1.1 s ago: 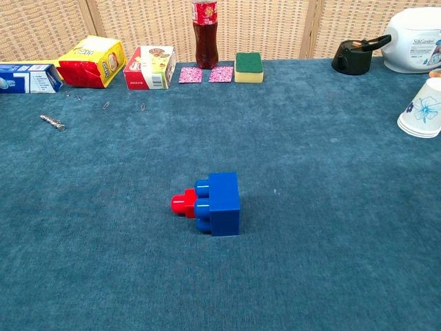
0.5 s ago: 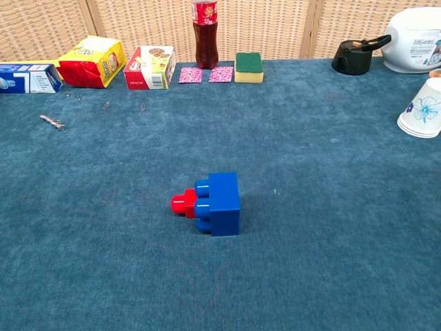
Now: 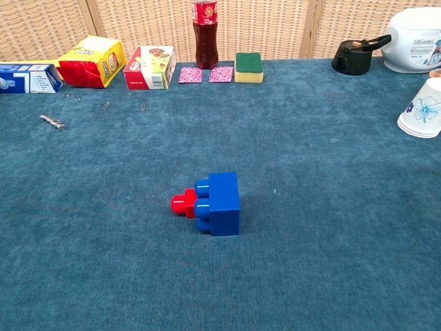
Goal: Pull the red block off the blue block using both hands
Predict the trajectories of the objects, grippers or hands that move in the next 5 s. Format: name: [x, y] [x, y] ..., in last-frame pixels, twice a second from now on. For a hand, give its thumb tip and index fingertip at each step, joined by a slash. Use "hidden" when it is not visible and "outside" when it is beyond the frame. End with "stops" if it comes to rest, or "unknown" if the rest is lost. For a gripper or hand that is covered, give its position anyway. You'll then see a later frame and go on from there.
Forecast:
blue building block: [219, 205] [219, 205] [219, 205] [219, 205] [219, 205] [215, 198] [217, 190] [226, 166] [239, 125] [242, 109] [245, 99]
red building block: [189, 203] [189, 203] [189, 203] [189, 203] [189, 203] [184, 201] [184, 192] [188, 164] [199, 119] [201, 102] [202, 92]
left robot hand: outside outside outside outside outside outside outside outside [79, 136]/[99, 92] [168, 118]/[187, 74] [193, 121]/[210, 79]
right robot hand: outside outside [310, 231]/[253, 145] [267, 231]/[221, 143] [235, 224]/[201, 141] [225, 214]/[201, 158] [225, 204]/[211, 162] [235, 178]/[223, 136] [249, 130]/[241, 97] [254, 109]/[247, 83] [258, 99]/[252, 75]

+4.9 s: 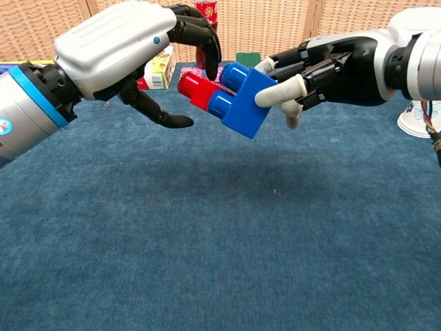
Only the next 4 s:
blue building block: [244, 99] [252, 97] [258, 95] [269, 118] [291, 167] [302, 172] stops
red building block: [201, 91] [203, 95] [178, 87] [115, 94] [60, 128] [59, 143] [42, 183] [39, 198] [39, 198]
left robot hand: [192, 123]/[212, 79] [197, 114]/[203, 79] [172, 104]/[177, 70] [109, 110]/[112, 77] [54, 143]/[56, 112] [52, 157]/[56, 129] [67, 174]/[103, 118] [19, 143]/[50, 77] outside
right robot hand: [256, 100]/[251, 75] [264, 97]/[258, 73] [271, 96]/[265, 71] [281, 119]/[273, 93] [301, 176]/[287, 139] [316, 172]/[286, 119] [333, 135]/[301, 75] [358, 99]/[340, 60] outside

